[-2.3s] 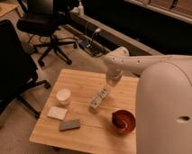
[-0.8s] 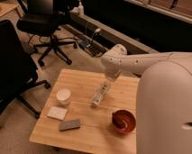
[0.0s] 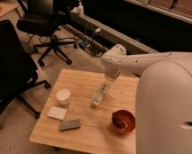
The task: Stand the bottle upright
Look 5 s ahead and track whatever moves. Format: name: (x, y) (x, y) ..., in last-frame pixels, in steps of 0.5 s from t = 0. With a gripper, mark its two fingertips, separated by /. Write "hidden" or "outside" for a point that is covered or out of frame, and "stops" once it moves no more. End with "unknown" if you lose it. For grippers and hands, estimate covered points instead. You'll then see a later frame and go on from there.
clear plastic bottle with white label: (101, 93) (101, 93) (101, 93) (101, 93) (101, 93) (96, 100) (96, 101) (100, 102) (97, 101) (95, 101) (94, 103)
robot's right gripper: (109, 78)/(115, 81) (109, 78)/(115, 81) (109, 78)/(115, 81) (109, 78)/(115, 81) (109, 78)/(115, 81) (107, 86)/(108, 86) (102, 84)/(103, 84) (106, 84)/(107, 85) (105, 83)/(106, 83) (102, 85)/(103, 84) (101, 87)/(102, 87)

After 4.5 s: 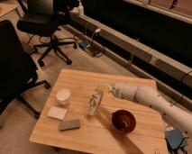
clear plastic bottle with white label: (95, 101) (94, 103) (93, 105) (89, 105) (84, 104) (83, 99) (85, 94) (87, 90) (87, 95) (88, 96) (88, 97)
robot's right gripper: (102, 85)/(103, 84) (101, 87)/(102, 87) (98, 95)/(99, 94) (88, 99)/(89, 98) (84, 95)/(85, 95) (85, 90)/(87, 90) (90, 83)/(91, 83) (94, 76)/(95, 76) (90, 85)/(91, 84) (91, 86)/(93, 86) (85, 89)/(99, 87)

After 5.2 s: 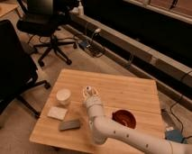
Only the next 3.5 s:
robot's right gripper: (82, 91)/(101, 87) (80, 93)/(101, 88) (82, 91)/(104, 88) (86, 91)/(107, 91) (91, 87)/(110, 91) (107, 73)/(123, 85) (121, 67)/(134, 82) (121, 67)/(134, 82)

